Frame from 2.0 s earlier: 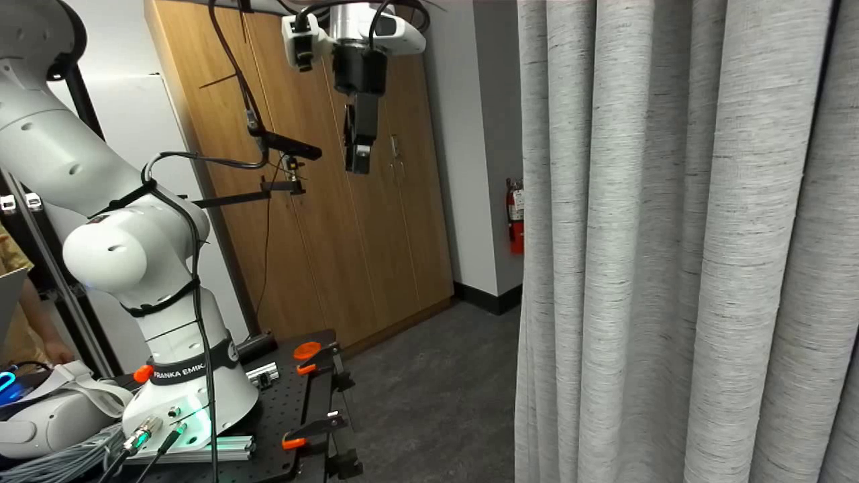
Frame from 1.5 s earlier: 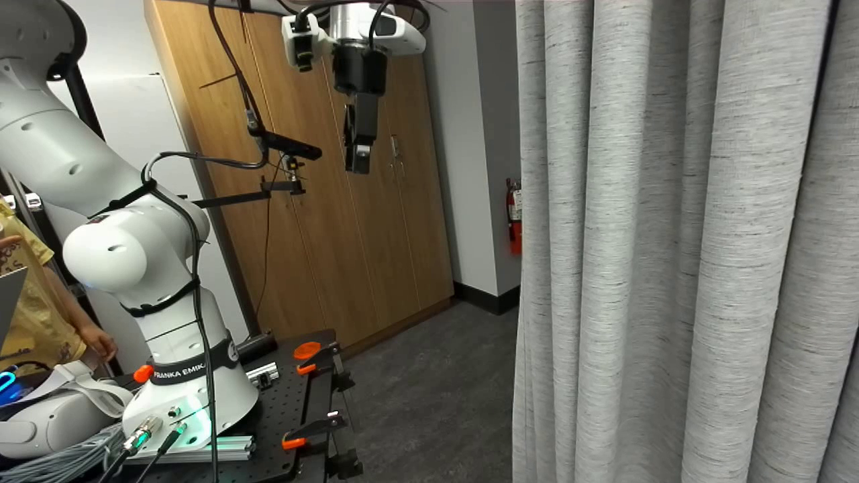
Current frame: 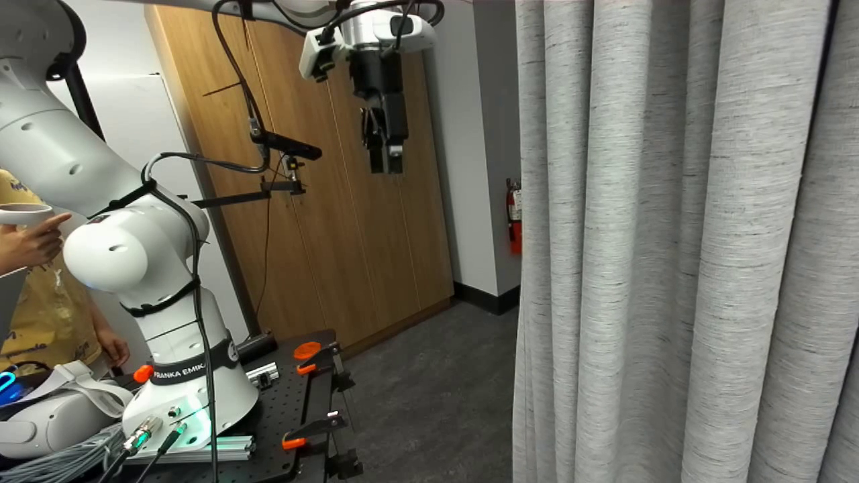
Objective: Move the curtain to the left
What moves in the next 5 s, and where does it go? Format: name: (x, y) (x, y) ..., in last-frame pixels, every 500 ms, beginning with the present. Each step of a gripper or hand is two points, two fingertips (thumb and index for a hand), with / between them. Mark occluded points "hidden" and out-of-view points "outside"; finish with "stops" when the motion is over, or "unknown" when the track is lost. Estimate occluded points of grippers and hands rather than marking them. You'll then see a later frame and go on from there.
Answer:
human hand on the left: (27, 221)/(70, 215) (19, 226)/(69, 225) (38, 223)/(80, 216) (56, 205)/(95, 208) (74, 200)/(110, 203) (74, 199)/(109, 199) (48, 186)/(83, 180) (34, 180)/(65, 171) (37, 192)/(66, 184) (41, 203)/(68, 196) (43, 200)/(71, 190)
gripper: (395, 172)/(379, 173) (396, 172)/(379, 173) (396, 173)/(379, 173) (434, 152)/(412, 159) (452, 144)/(433, 152) (454, 143)/(436, 151) (463, 132)/(451, 142) (472, 82)/(471, 101) (492, 33)/(496, 58) (494, 32)/(499, 56) (492, 34)/(497, 63)

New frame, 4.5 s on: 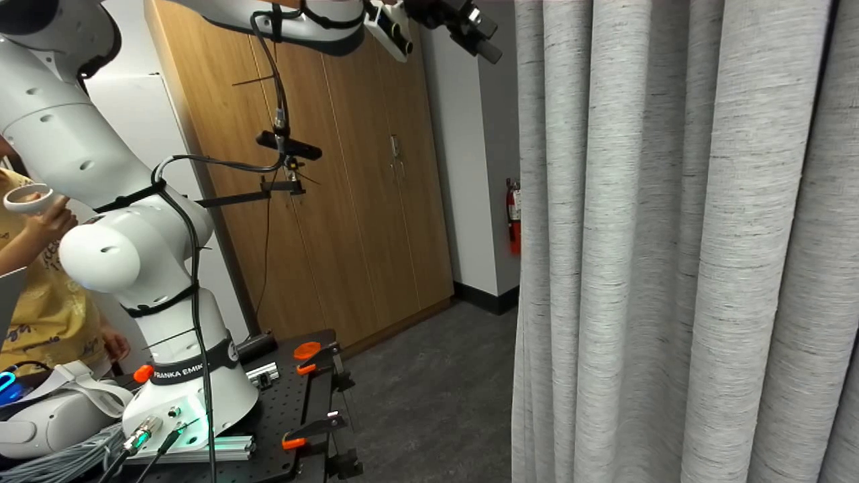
grey curtain: (689, 241) (689, 241) (689, 241) (689, 241) (692, 241) (693, 241) (687, 238) (671, 237) (656, 241) stops
human hand on the left: (40, 203)/(67, 196) (44, 202)/(72, 191) (35, 183)/(61, 169) (34, 171)/(59, 157) (51, 174)/(79, 165) (61, 175)/(89, 167) (70, 176)/(99, 170) (91, 182)/(120, 179) (108, 187)/(136, 185) (93, 175)/(122, 170) (84, 170)/(112, 165)
gripper: (494, 31)/(499, 56) (492, 35)/(496, 64) (501, 37)/(509, 68) (511, 0)/(523, 32) outside outside/(554, 9) (537, 25)/(537, 25) (481, 39)/(481, 39) (474, 44)/(474, 45) (463, 47)/(463, 48) (450, 52)/(449, 52)

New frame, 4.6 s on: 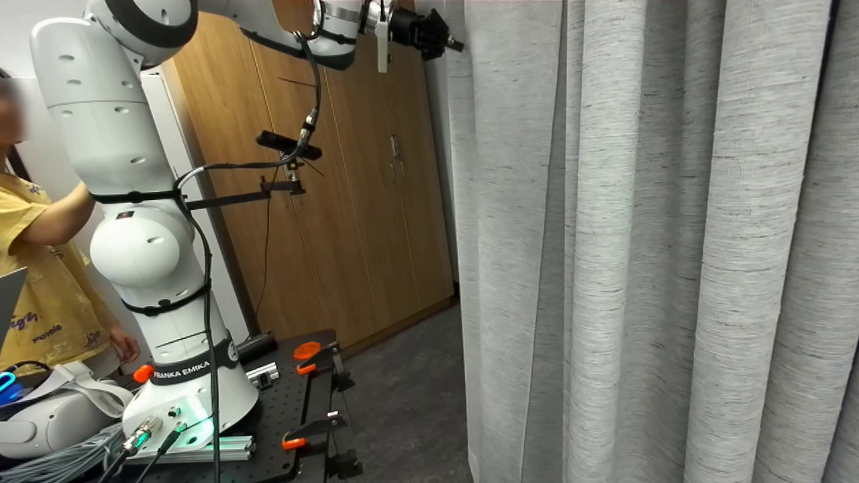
grey curtain: (658, 237) (652, 237) (647, 237) (641, 237) (639, 236) (638, 236) (638, 236) (639, 236) (637, 236) (631, 234) (624, 232)
human hand on the left: (89, 172)/(118, 166) (82, 170)/(110, 164) (76, 168)/(103, 163) (71, 166)/(97, 161) (73, 169)/(100, 163) (78, 174)/(106, 170) (75, 174)/(106, 172) (72, 173)/(105, 173) (73, 171)/(107, 173) stops
gripper: (462, 47)/(461, 48) (446, 56)/(446, 57) (429, 60)/(429, 61) (424, 60)/(423, 61) (409, 68)/(408, 69) (416, 70)/(415, 70) (417, 66)/(417, 67) (417, 66)/(417, 66) (412, 65)/(412, 65) (388, 68)/(388, 68) (369, 66)/(369, 66)

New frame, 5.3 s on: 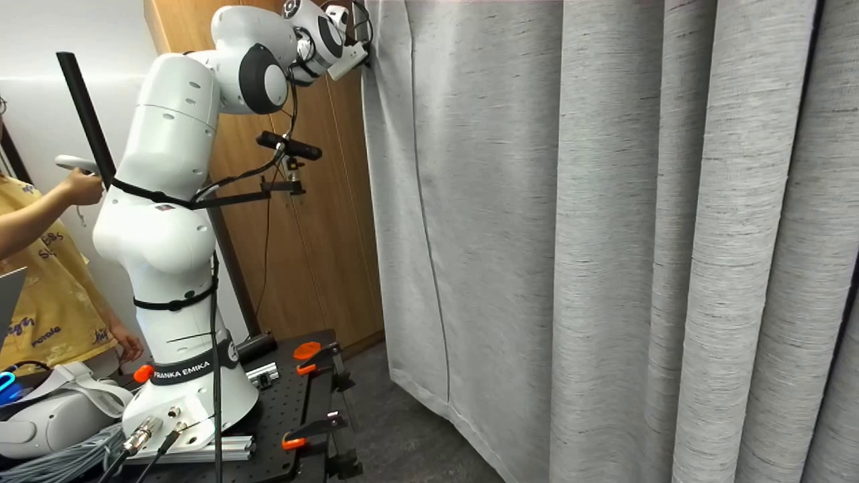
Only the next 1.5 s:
human hand on the left: (78, 170)/(110, 177) (82, 183)/(113, 192) (86, 196)/(116, 207) (90, 208)/(118, 221)

